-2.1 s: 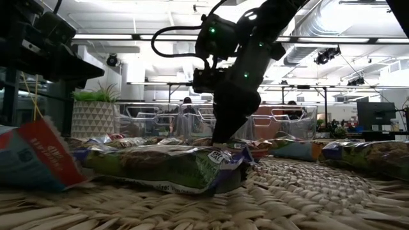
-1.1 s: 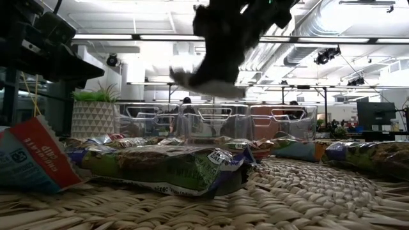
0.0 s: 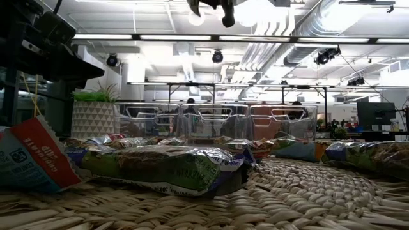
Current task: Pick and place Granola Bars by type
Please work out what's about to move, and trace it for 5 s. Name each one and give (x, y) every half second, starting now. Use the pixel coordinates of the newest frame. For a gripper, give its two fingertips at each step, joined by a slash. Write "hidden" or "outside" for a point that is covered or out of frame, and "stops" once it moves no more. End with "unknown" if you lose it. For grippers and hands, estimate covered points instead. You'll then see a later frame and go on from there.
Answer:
granola bar in pale wrapper: (194, 5) (206, 35) (204, 75) (205, 109) (215, 118) (214, 127) (212, 135) (211, 141) stops
robot's right gripper: outside (201, 30)/(202, 32) (211, 79)/(213, 80) (200, 103)/(202, 105) (210, 115)/(212, 116) (210, 115)/(214, 117) (202, 110)/(208, 114) (200, 50)/(203, 56) outside outside (285, 19)/(285, 30)

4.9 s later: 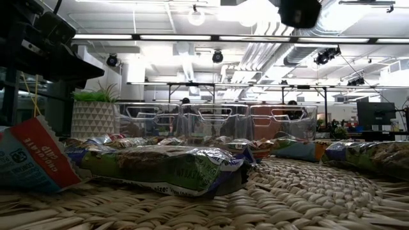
blue and orange granola bar: (301, 149) (301, 149) (301, 149) (301, 149) (301, 149) (302, 150) (303, 150) (307, 149) (300, 114) (291, 72) hidden
robot's right gripper: outside/(279, 11) (302, 84)/(304, 90) (299, 117)/(307, 121) (280, 123)/(291, 127) (272, 141)/(285, 143) (277, 158)/(290, 157) (281, 158)/(289, 157) (288, 158)/(291, 158) (288, 135)/(290, 136) (261, 77)/(263, 80) outside

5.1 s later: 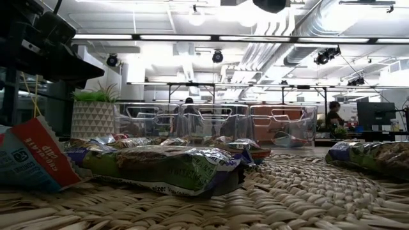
blue and orange granola bar: hidden hidden hidden (208, 17) (205, 51) (207, 78) (212, 97) (216, 109) (217, 124) (218, 132) (218, 137)
robot's right gripper: outside outside outside outside (200, 47)/(201, 49) (201, 77)/(202, 78) (207, 90)/(209, 92) (210, 104)/(212, 105) (211, 120)/(213, 121) (214, 123)/(218, 125) (208, 119)/(215, 123)

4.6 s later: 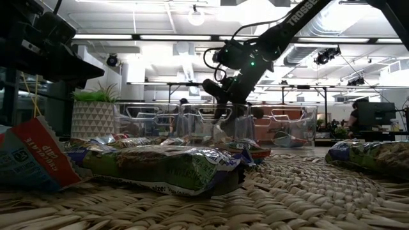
robot's right gripper: (213, 123)/(218, 125) (206, 114)/(213, 118) (203, 53)/(207, 60) outside outside (267, 5)/(273, 19) (271, 43)/(282, 55) (265, 78)/(279, 89) (256, 97)/(274, 107) (212, 97)/(247, 120) (212, 118)/(252, 140)

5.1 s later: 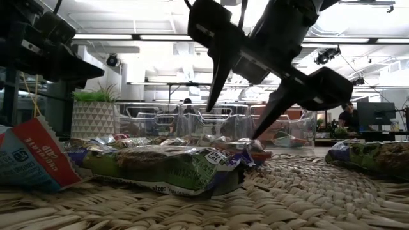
red and blue granola bar: (245, 152) (244, 152) (243, 152) (238, 153) (233, 153) (231, 154) (229, 154) (219, 151) (204, 110) (188, 45) hidden
green and purple granola bar: (156, 170) (156, 170) (154, 170) (145, 170) (136, 169) (130, 169) (128, 169) (121, 169) (117, 169) stops
red and blue chocolate chip bar: (33, 158) (33, 158) (32, 158) (26, 159) (20, 161) (17, 162) (16, 162) (13, 166) (11, 168) stops
green and purple granola bar: (374, 158) (374, 158) (373, 159) (370, 159) (366, 159) (364, 160) (363, 160) (360, 160) (358, 161) stops
woven straw mat: (208, 191) (208, 191) (207, 191) (204, 191) (201, 191) (199, 190) (198, 190) (195, 190) (193, 190) stops
robot's right gripper: (209, 112)/(249, 136) (212, 105)/(255, 130) (230, 119)/(272, 138) (219, 136)/(261, 155) (210, 138)/(249, 157) (199, 150)/(238, 170) (211, 158)/(237, 171) (215, 160)/(231, 167) (209, 144)/(216, 148) (193, 72)/(198, 77) outside

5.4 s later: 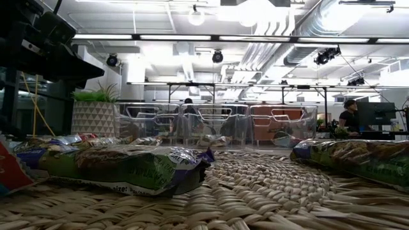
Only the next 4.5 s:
red and blue granola bar: hidden hidden hidden (260, 41) (264, 89) (270, 118) (275, 123) (278, 133) (275, 140) (275, 142)
robot's right gripper: outside outside outside (262, 34)/(264, 35) (260, 89)/(262, 90) (266, 118)/(268, 119) (271, 120)/(274, 120) (272, 120)/(277, 121) (267, 111)/(275, 112) (252, 57)/(259, 64)

